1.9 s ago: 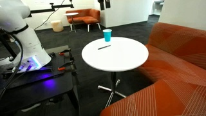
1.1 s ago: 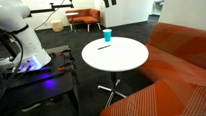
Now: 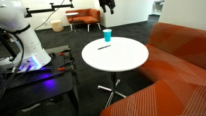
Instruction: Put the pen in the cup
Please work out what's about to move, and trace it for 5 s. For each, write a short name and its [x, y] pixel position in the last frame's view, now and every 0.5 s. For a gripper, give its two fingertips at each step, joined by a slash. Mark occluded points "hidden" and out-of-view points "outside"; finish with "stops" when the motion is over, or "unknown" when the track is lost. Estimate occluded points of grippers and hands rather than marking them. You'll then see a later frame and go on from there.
gripper: [113, 13]/[106, 12] [108, 20]/[102, 18] [108, 22]/[101, 20] [105, 29]/[100, 26] [105, 33]/[100, 31] [107, 37]/[101, 34] [106, 40]/[101, 38] [107, 43]/[102, 40] [108, 45]/[103, 41] stops

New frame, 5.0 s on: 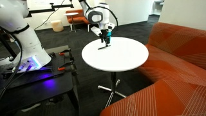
black pen: [104, 47] [104, 47] [104, 47] [104, 47] [104, 47] [104, 47] [105, 46] [107, 42] [110, 39] [114, 37] [117, 34]
gripper: [107, 46]/[103, 43] [107, 47]/[103, 43] [107, 47]/[103, 44] [107, 48]/[103, 44] [106, 48]/[104, 46] [105, 47]/[105, 47] [106, 47]/[106, 46] [109, 42]/[109, 42] [112, 38]/[111, 38] [116, 36]/[115, 35] [118, 34]/[118, 33]

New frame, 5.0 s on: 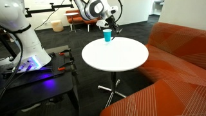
black pen: [117, 34] [118, 32] [120, 25] [120, 24] [118, 25] [117, 25] [115, 23] [114, 21] [112, 20] [110, 20] [109, 20]
gripper: [118, 34]/[118, 33] [119, 31]/[118, 31] [121, 25]/[120, 25] [121, 22]/[120, 22] [119, 25]/[118, 25] [118, 26]/[117, 26] [116, 22]/[115, 22] [116, 19]/[115, 19] [113, 17]/[112, 17] [111, 18]/[110, 17] [111, 18]/[110, 18]

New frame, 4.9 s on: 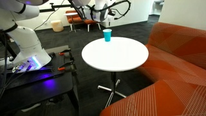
gripper: [111, 18]/[110, 18] [110, 18]/[109, 19] [110, 19]/[109, 19] [111, 19]/[110, 19] [113, 19]/[112, 19] [114, 19]/[113, 19] [116, 13]/[115, 14] [114, 9]/[113, 10] [110, 3]/[109, 4] outside/[109, 0] [115, 4]/[114, 4]

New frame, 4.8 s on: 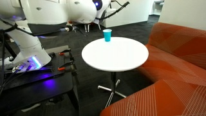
black pen: hidden hidden hidden hidden hidden [124, 19] [120, 23] [116, 26] [113, 26] [111, 27] [111, 28]
gripper: [111, 1]/[110, 1] [125, 10]/[124, 10] [129, 12]/[128, 12] [127, 13]/[126, 13] [127, 15]/[126, 15] [125, 18]/[124, 18] [121, 22]/[120, 22] [117, 25]/[116, 25] [113, 26]/[112, 26] [112, 28]/[111, 27] [111, 28]/[111, 28]

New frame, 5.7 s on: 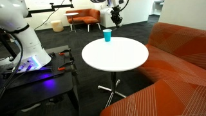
black pen: [117, 27] [119, 25] [118, 25] [115, 27] [112, 28] stops
gripper: [119, 28]/[118, 27] [121, 24]/[120, 24] [123, 27]/[123, 27] [118, 29]/[117, 29] [114, 28]/[113, 28] stops

